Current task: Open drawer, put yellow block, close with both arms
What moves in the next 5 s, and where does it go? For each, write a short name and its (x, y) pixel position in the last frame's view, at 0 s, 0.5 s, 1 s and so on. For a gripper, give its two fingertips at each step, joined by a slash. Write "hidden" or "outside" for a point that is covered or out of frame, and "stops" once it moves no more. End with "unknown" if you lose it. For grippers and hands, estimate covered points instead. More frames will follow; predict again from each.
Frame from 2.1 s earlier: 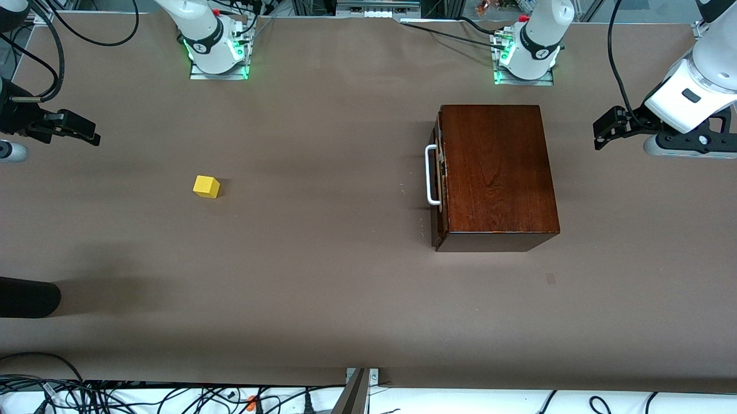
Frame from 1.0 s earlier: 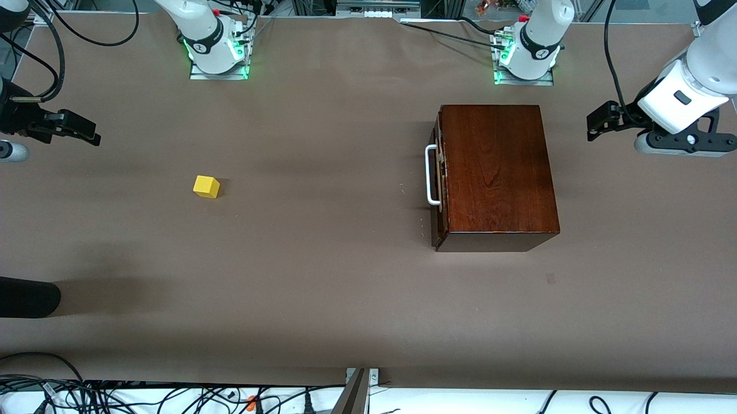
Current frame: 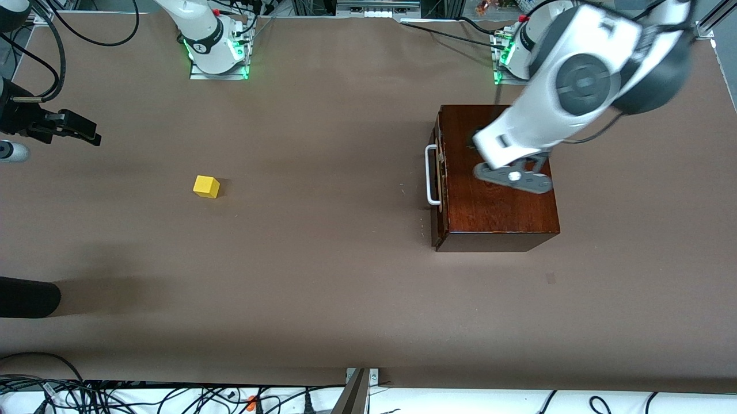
wooden drawer with white handle: (487, 176) (487, 176) (487, 176) (487, 176) (487, 176) (487, 176) (487, 176) (478, 176) (464, 176) stops
robot's left gripper: (475, 150)/(515, 159) (403, 168)/(440, 173) (400, 175)/(435, 177) (402, 171)/(436, 171) (407, 172)/(440, 172) (404, 174)/(436, 173) (399, 174)/(430, 173) (391, 174)/(422, 172) (369, 175)/(400, 175) stops

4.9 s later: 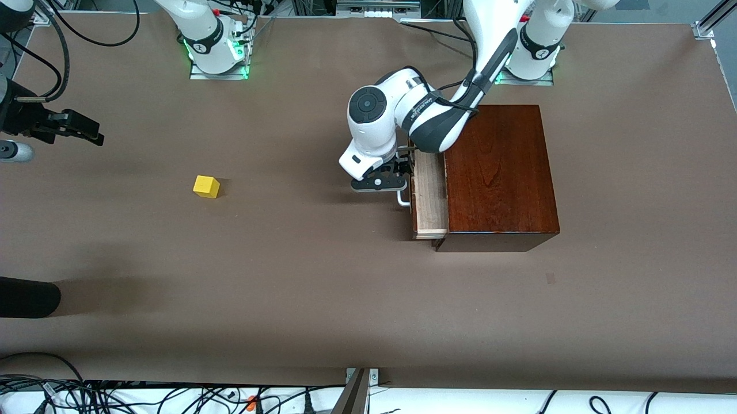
yellow block: (206, 186) (206, 186) (206, 186) (206, 186) (206, 186) (206, 186) (206, 186) (206, 186) (205, 188) (160, 177) (190, 158)
robot's left gripper: (367, 176)/(399, 175) (356, 176)/(389, 176) (393, 172)/(430, 170) (479, 155)/(523, 156) (584, 155)/(631, 161) (606, 137)/(654, 141) stops
robot's right gripper: (56, 139)/(100, 141) (88, 139)/(132, 138) (130, 159)/(167, 161) (165, 186)/(195, 190) (195, 204)/(222, 208) (191, 206)/(219, 208) (189, 190)/(217, 190) (192, 187)/(219, 188) (199, 191)/(215, 191) (153, 181)/(173, 182) (174, 157)/(195, 165)

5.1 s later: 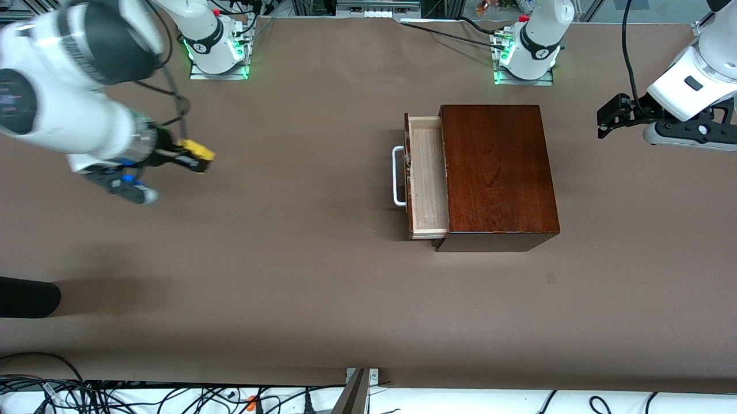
yellow block: (196, 155) (300, 149) (383, 146) (421, 148) (426, 159) (426, 162) stops
robot's left gripper: (601, 134)/(650, 140) (601, 134)/(650, 140) (601, 134)/(650, 140) (600, 134)/(649, 140) (600, 134)/(649, 140) (600, 134)/(649, 140) (598, 134)/(646, 140) (598, 134)/(646, 140) (598, 134)/(646, 140) (586, 132)/(634, 139) (541, 123)/(586, 136)
robot's right gripper: (187, 154)/(207, 164) (299, 144)/(311, 162) (380, 140)/(385, 161) (419, 142)/(421, 161) (425, 155)/(428, 173) (423, 155)/(427, 180) (407, 144)/(412, 178) (307, 134)/(332, 165) (193, 148)/(231, 164) (103, 147)/(146, 149) (54, 142)/(99, 144)

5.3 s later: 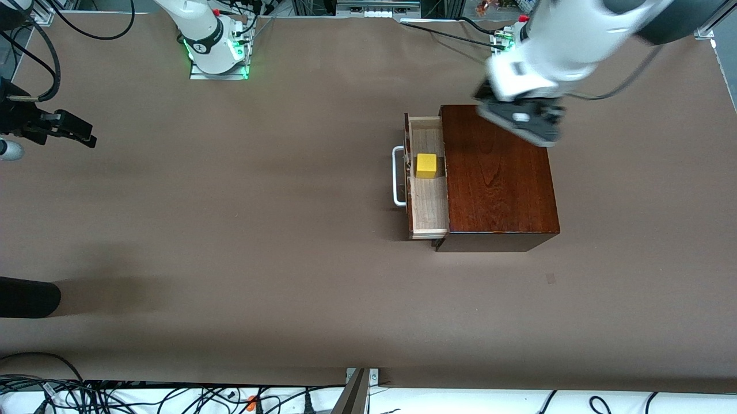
wooden drawer with white handle: (455, 176) (455, 176) (455, 176) (455, 176) (459, 176) (472, 176) (479, 176) (484, 176) stops
robot's left gripper: (484, 112)/(523, 132) (386, 122)/(410, 152) (372, 150)/(373, 183) (380, 156)/(376, 187) (394, 157)/(391, 188) (408, 157)/(407, 189) (413, 158)/(413, 190) (419, 158)/(420, 190) (426, 159)/(426, 191) (437, 149)/(449, 184) (530, 140)/(562, 172)

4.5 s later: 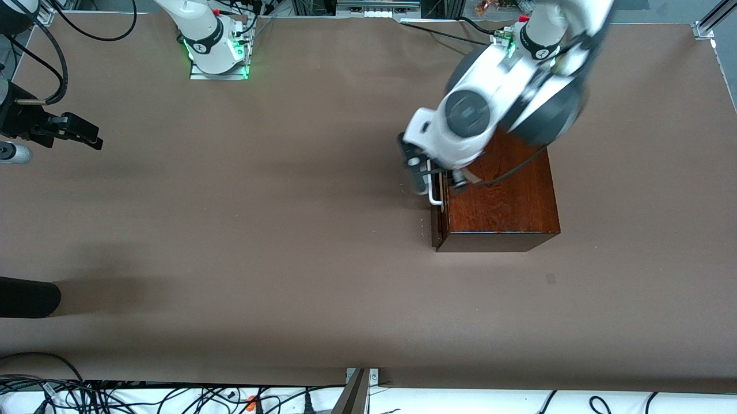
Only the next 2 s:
robot's left gripper: (439, 148)/(451, 183) (533, 140)/(566, 172) (598, 141)/(646, 155) (597, 137)/(644, 143) (597, 138)/(643, 144)

